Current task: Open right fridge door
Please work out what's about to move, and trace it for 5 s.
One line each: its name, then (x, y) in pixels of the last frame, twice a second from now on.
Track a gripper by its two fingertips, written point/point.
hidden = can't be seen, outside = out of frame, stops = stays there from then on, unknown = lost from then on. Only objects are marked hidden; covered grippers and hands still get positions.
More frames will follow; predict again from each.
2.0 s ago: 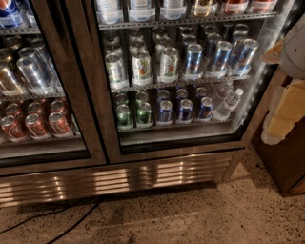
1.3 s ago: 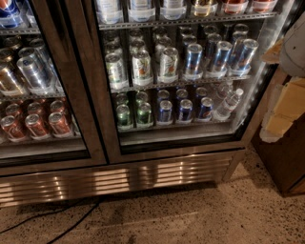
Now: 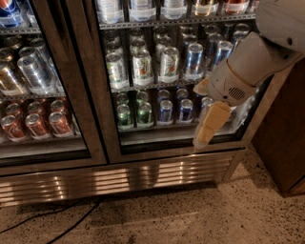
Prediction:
steel-framed glass fridge door: (183, 76) (183, 76) (183, 76) (183, 76) (183, 76) (183, 76) (183, 76) (183, 76) (183, 76) (189, 79) (206, 86)
robot gripper with yellow fingers: (194, 90)/(197, 145) (197, 79)/(202, 138) (203, 69)/(209, 131) (186, 68)/(191, 131) (172, 64)/(180, 129) (161, 58)/(173, 126) (155, 60)/(165, 124) (153, 52)/(156, 115) (152, 47)/(149, 110) (154, 43)/(144, 106) (157, 43)/(144, 105)

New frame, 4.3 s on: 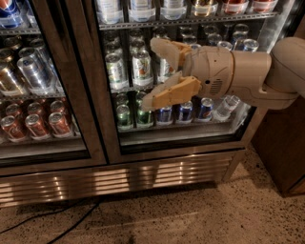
steel-framed glass fridge door: (183, 76) (200, 83) (217, 91) (229, 96) (231, 98) (232, 99) (232, 99) (231, 96) (230, 92) (229, 89) (227, 85)
robot gripper with yellow fingers: (152, 43)/(144, 106) (156, 43)/(144, 105) (159, 42)/(144, 105) (161, 42)/(143, 103) (159, 44)/(141, 98) (158, 46)/(137, 88) (156, 46)/(138, 70) (155, 44)/(139, 65) (154, 45)/(140, 63) (152, 46)/(140, 63) (156, 46)/(141, 63)

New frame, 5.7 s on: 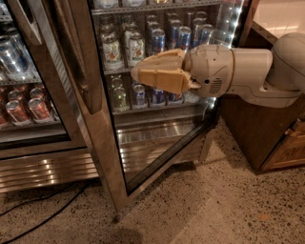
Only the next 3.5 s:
steel-framed glass fridge door: (148, 87) (128, 90) (109, 93) (103, 95) (102, 94) (152, 91) (201, 88) (234, 86)
robot gripper with yellow fingers: (134, 70)/(132, 74) (135, 81)/(134, 85) (136, 91)/(135, 95) (134, 109)/(133, 114) (126, 112)/(125, 116) (124, 135)/(123, 139) (123, 158)/(122, 163) (122, 173)/(121, 178)

